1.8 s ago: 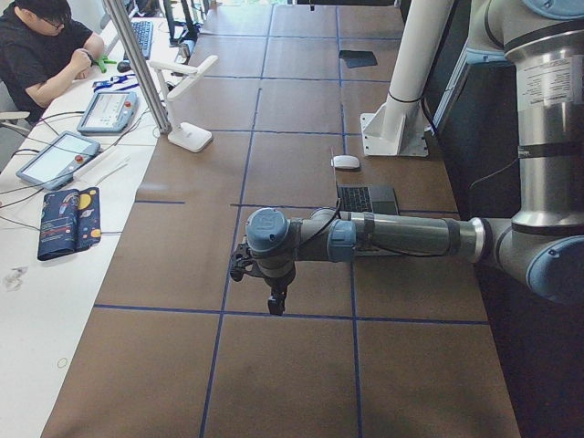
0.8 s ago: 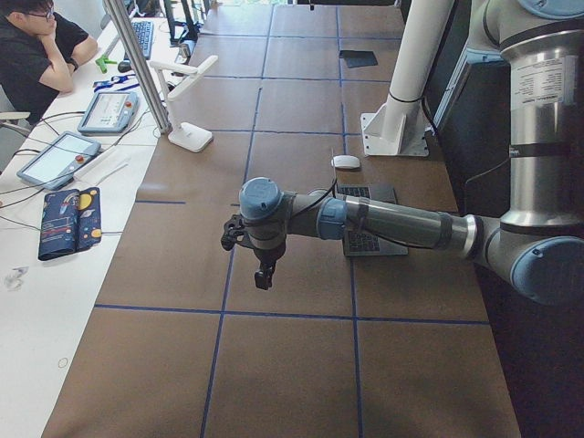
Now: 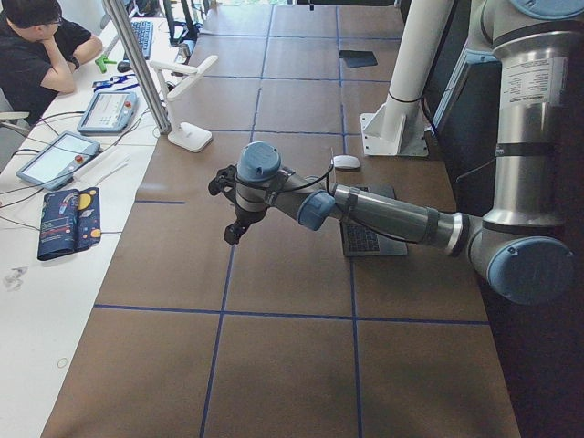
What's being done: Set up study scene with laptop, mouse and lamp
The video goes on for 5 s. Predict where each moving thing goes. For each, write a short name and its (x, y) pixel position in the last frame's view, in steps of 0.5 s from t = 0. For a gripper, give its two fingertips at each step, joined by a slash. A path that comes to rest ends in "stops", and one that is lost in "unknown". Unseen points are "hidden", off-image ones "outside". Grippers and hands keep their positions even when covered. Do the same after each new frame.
grey laptop: (368, 215) (368, 215) (368, 215) (368, 215) (368, 215) (368, 215) (356, 211) (322, 201) (282, 182) (254, 169) (240, 163)
robot's left gripper: (237, 244)/(258, 222) (258, 195)/(282, 181) (300, 167)/(325, 156) (320, 176)/(344, 166) (328, 183)/(350, 174) (330, 181)/(333, 181) (325, 176)/(327, 175) (297, 157)/(298, 157) (258, 131)/(259, 131) (224, 119)/(225, 119) (210, 118)/(211, 118)

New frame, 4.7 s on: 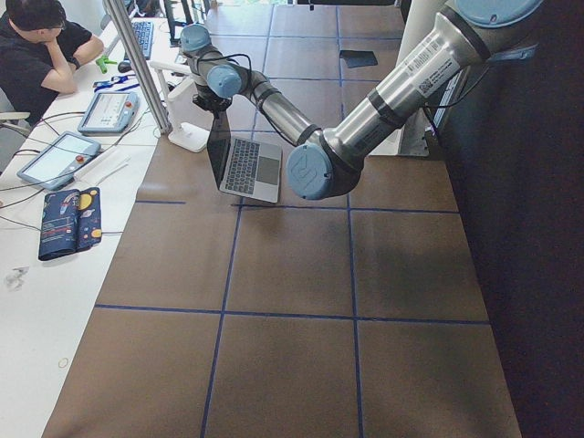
grey laptop: (243, 164) (238, 162) (233, 160) stops
robot's left gripper: (215, 118)/(216, 118) (211, 117)/(213, 117) (204, 114)/(218, 115) (208, 134)/(224, 136) (205, 166)/(232, 165) (208, 210)/(234, 198) (217, 250)/(235, 226) (233, 261)/(243, 233) stops
robot's right gripper: (315, 12)/(314, 6) (315, 13)/(314, 6) (316, 13)/(314, 6) (316, 13)/(314, 6) (314, 12)/(313, 5) (312, 11)/(309, 5) (312, 12)/(310, 8) (319, 20)/(318, 16) (330, 29)/(329, 25) (338, 35)/(338, 29) (341, 40)/(340, 34)

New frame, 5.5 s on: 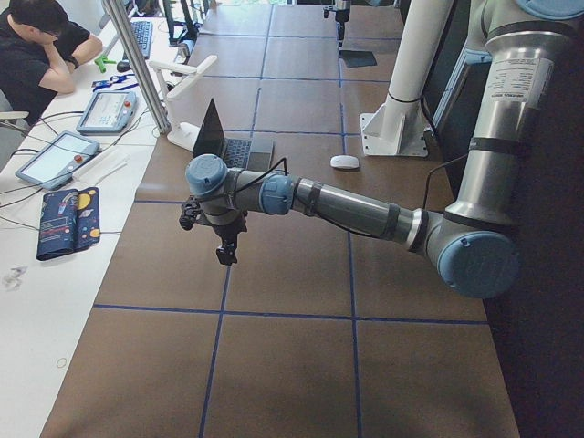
black mouse pad: (359, 58) (359, 58) (354, 62) (348, 67) (341, 72) (321, 84) (293, 100) (270, 113) (255, 121) stops
robot's left gripper: (235, 261)/(244, 232) (235, 261)/(244, 233) (235, 262)/(245, 233) (235, 261)/(245, 233) (235, 261)/(244, 233) (235, 260)/(244, 232) (235, 260)/(244, 231) (235, 258)/(244, 229) (234, 253)/(243, 225) (234, 235)/(245, 209) (254, 203)/(266, 180)
robot's right gripper: (344, 48)/(343, 42) (348, 54)/(346, 48) (348, 56)/(347, 52) (347, 55)/(347, 55) (333, 65)/(333, 65) (307, 78)/(307, 78) (270, 99)/(270, 98) (247, 109)/(247, 109) (245, 111)/(245, 110) (241, 109)/(249, 100) (246, 84)/(251, 74)

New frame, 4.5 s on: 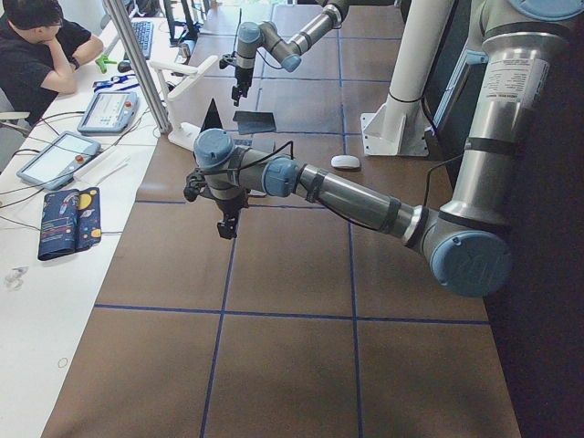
robot's left gripper: (235, 234)/(246, 207) (256, 202)/(267, 179) (282, 180)/(289, 160) (320, 171)/(323, 153) (348, 170)/(349, 154) (356, 167)/(356, 151) (353, 168)/(353, 153) (353, 170)/(353, 155) stops
robot's right gripper: (241, 108)/(249, 99) (247, 83)/(251, 72) (265, 46)/(264, 36) (290, 9)/(285, 0) outside stops

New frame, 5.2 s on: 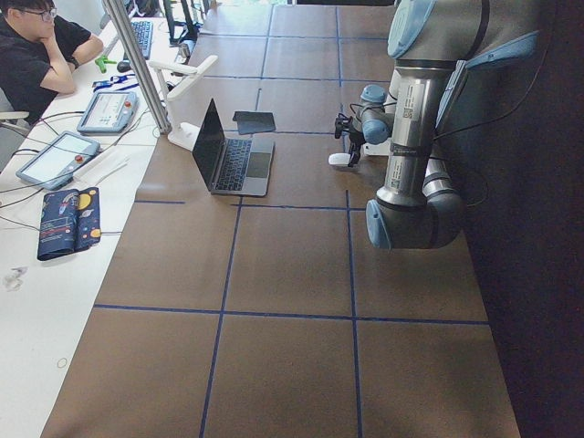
white computer mouse: (342, 160) (317, 144) (292, 128) (270, 117) (256, 114) (255, 115) (255, 116) (255, 117) hidden hidden (255, 117)
robot's left gripper: (350, 167)/(350, 156) (331, 151)/(331, 140) (302, 134)/(302, 124) (274, 121)/(273, 112) (263, 121)/(263, 112) (261, 119)/(263, 106) (271, 122)/(273, 107) (281, 141)/(288, 126) (260, 197)/(274, 179) (263, 272)/(278, 247) (284, 314)/(292, 283)

